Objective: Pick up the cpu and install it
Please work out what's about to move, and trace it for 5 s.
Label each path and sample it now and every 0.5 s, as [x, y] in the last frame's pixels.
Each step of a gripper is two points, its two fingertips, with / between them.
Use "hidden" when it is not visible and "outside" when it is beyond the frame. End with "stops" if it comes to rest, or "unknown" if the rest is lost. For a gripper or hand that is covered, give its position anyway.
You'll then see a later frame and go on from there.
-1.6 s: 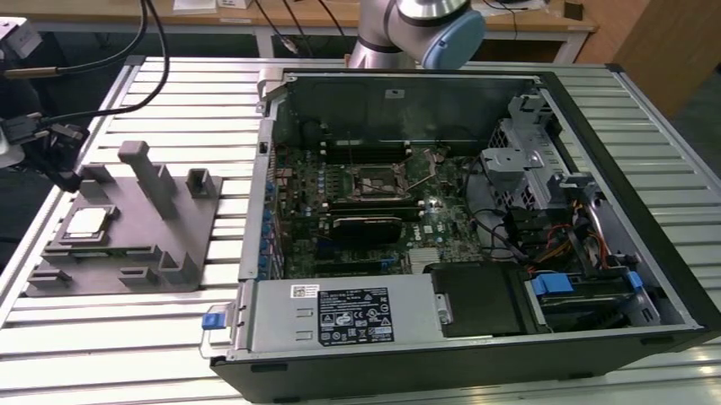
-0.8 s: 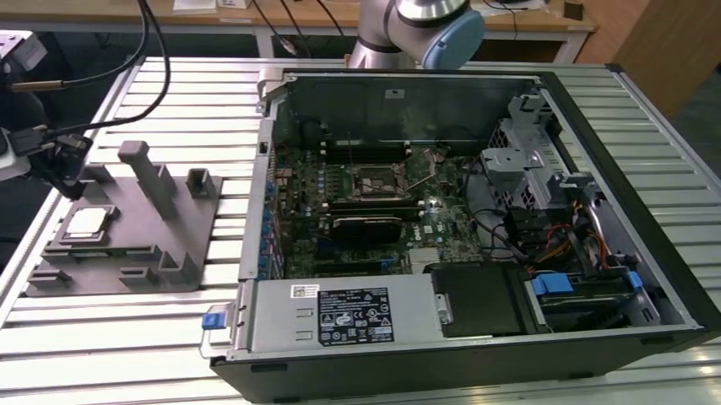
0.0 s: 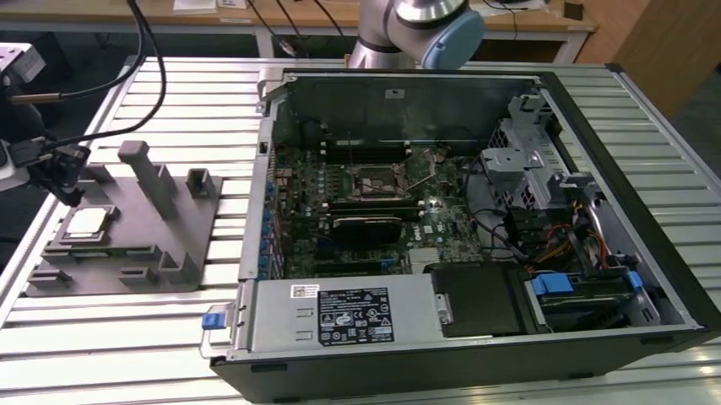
gripper: [76, 199]/[76, 199] [75, 204]/[75, 204] [78, 207]/[78, 207] [81, 211]/[81, 211] [84, 214]/[83, 214] [85, 216]/[85, 216] [87, 217]/[86, 217] [87, 217]/[86, 217] [92, 217]/[81, 217] [98, 217]/[74, 217] [103, 216]/[68, 216]

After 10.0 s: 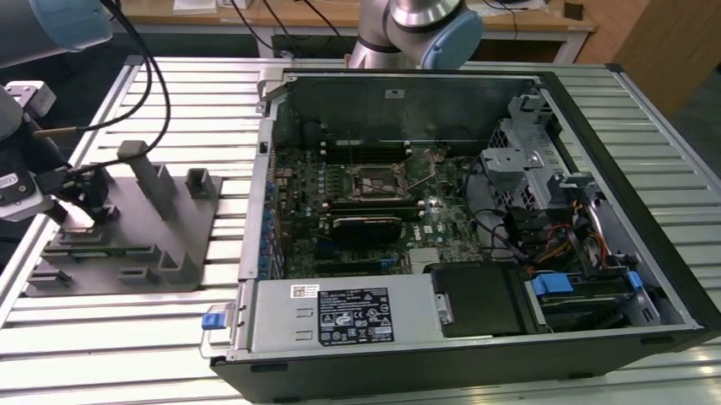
silver CPU: [80, 217] [75, 212] [71, 207] [64, 201] [57, 193] [49, 186] [42, 179] [34, 171] [26, 163] [17, 153] [10, 145]
gripper: [101, 217]/[69, 218] [96, 212]/[64, 213] [92, 207]/[59, 208] [87, 201]/[53, 202] [81, 194]/[46, 195] [75, 187]/[39, 188] [68, 180]/[32, 181] [61, 171]/[24, 172] [54, 163]/[15, 164] [47, 154]/[7, 155] [39, 145]/outside

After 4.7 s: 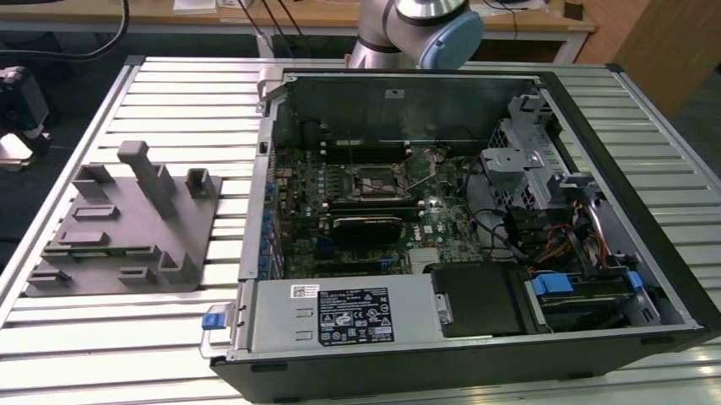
silver CPU: [13, 149] [7, 142] [3, 135] [0, 127] [0, 120] hidden hidden hidden hidden hidden [3, 96]
gripper: [44, 150]/[4, 151] [37, 142]/outside [32, 137]/outside [24, 128]/outside [17, 120]/outside [8, 110]/outside [0, 100]/outside outside outside [6, 95]/outside [23, 95]/outside

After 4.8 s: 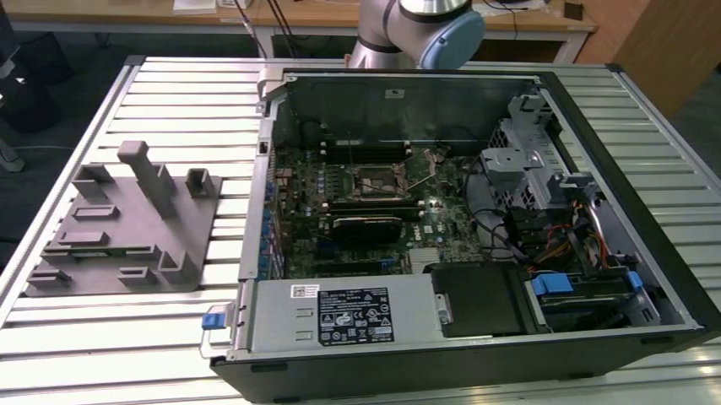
silver CPU: [0, 97] [8, 96] [17, 95] [25, 93] [37, 93] [48, 93] [60, 93] [72, 93] [84, 93] [96, 93] [109, 93]
gripper: [16, 95]/outside [32, 95]/outside [47, 95]/[0, 96] [60, 95]/[14, 96] [72, 95]/[26, 96] [82, 95]/[37, 96] [93, 95]/[48, 96] [104, 95]/[59, 96] [114, 95]/[69, 96] [126, 95]/[81, 96] [138, 95]/[94, 96]

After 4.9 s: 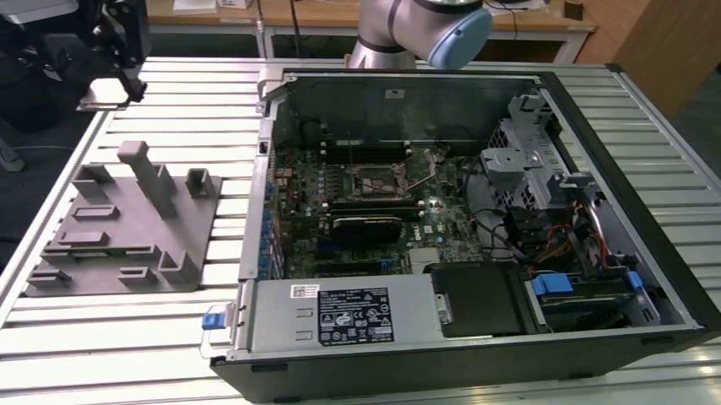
silver CPU: [106, 93] [120, 93] [135, 92] [150, 92] [166, 92] [185, 92] [203, 92] [222, 92] [240, 92] [254, 93] [265, 94]
gripper: [136, 95]/[91, 96] [148, 95]/[104, 96] [162, 95]/[117, 96] [176, 95]/[132, 96] [193, 95]/[149, 96] [211, 95]/[167, 96] [228, 95]/[185, 96] [246, 95]/[203, 96] [264, 95]/[222, 95] [277, 95]/[234, 96] [287, 98]/[245, 98]

